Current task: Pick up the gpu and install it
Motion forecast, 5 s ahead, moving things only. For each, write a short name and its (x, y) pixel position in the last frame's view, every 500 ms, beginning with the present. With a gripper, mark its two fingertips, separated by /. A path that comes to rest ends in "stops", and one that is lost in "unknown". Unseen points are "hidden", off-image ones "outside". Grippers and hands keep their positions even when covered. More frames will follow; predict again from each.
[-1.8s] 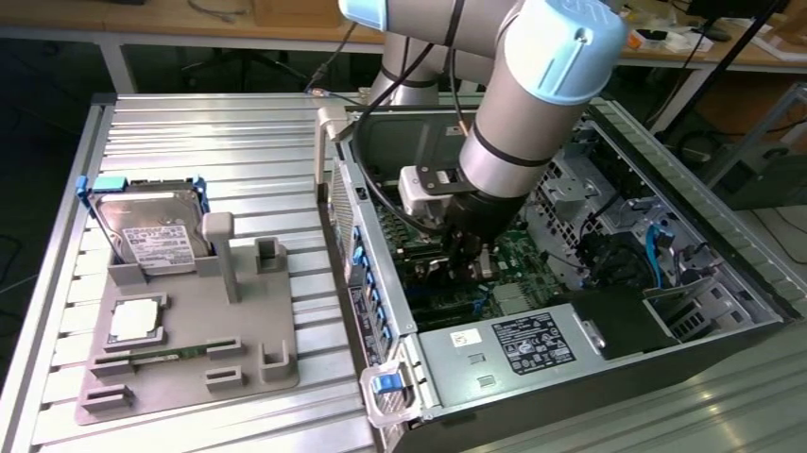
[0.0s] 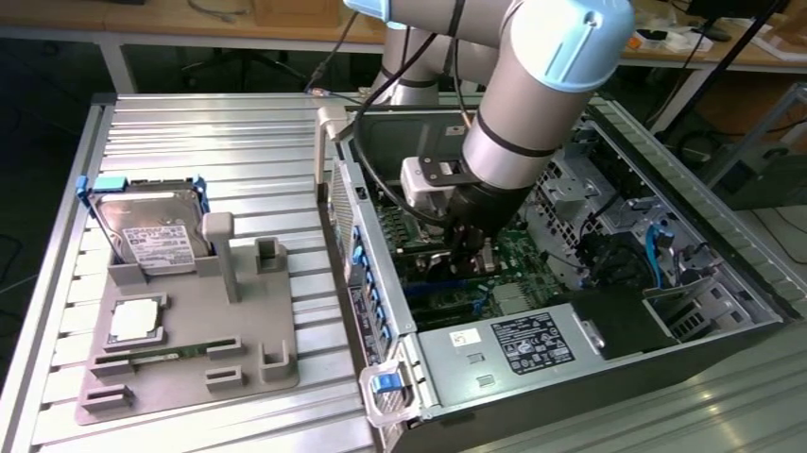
gripper: (441, 261)/(445, 273) (442, 260)/(446, 271) (442, 260)/(446, 271) (444, 259)/(448, 271) (448, 259)/(452, 270) (460, 258)/(464, 269) (460, 258)/(464, 269) (451, 260)/(455, 271) stops

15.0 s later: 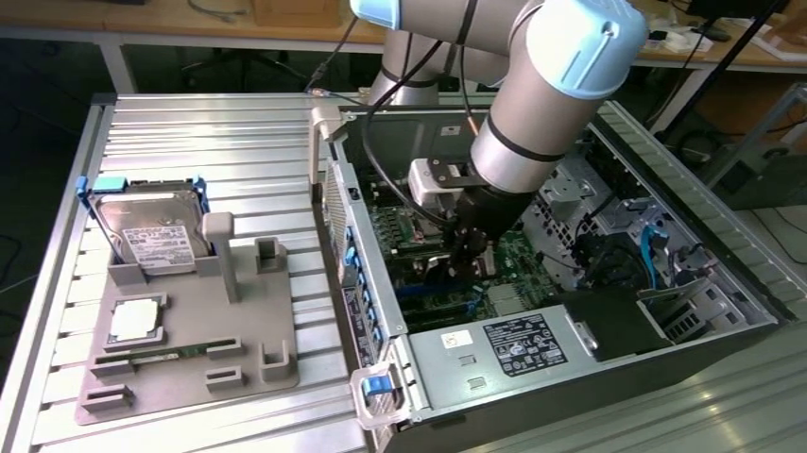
graphics card: (436, 262) (450, 252) (462, 244) (469, 238) (469, 238) (470, 238) (470, 240) (466, 245) (463, 250) (459, 255) (454, 257)
gripper: (442, 263)/(446, 274) (447, 257)/(451, 269) (466, 243)/(471, 254) (473, 236)/(478, 248) (473, 236)/(478, 248) (475, 238)/(480, 250) (475, 239)/(480, 251) (471, 245)/(476, 256) (467, 250)/(471, 262) (462, 255)/(467, 266) (456, 260)/(461, 271)

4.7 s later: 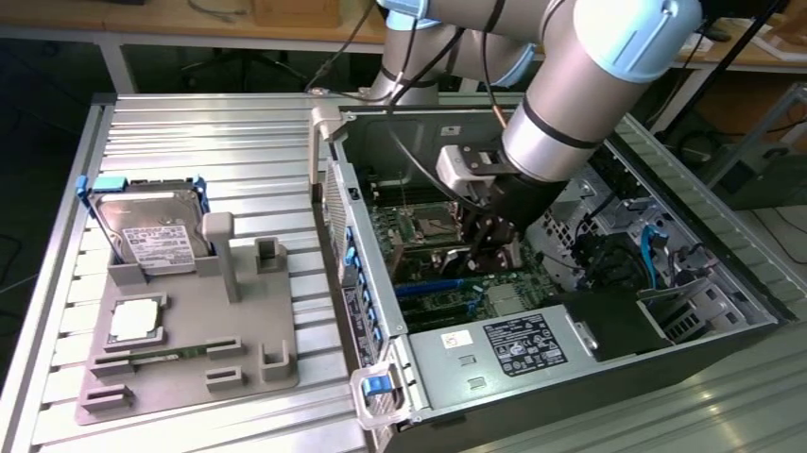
graphics card: (458, 257) (452, 258) (446, 258) (440, 259) (439, 260) (439, 260) (439, 260) (438, 262) stops
gripper: (460, 257)/(464, 269) (454, 259)/(458, 270) (447, 259)/(451, 271) (443, 261)/(447, 272) (441, 261)/(445, 272) (440, 261)/(444, 272) stops

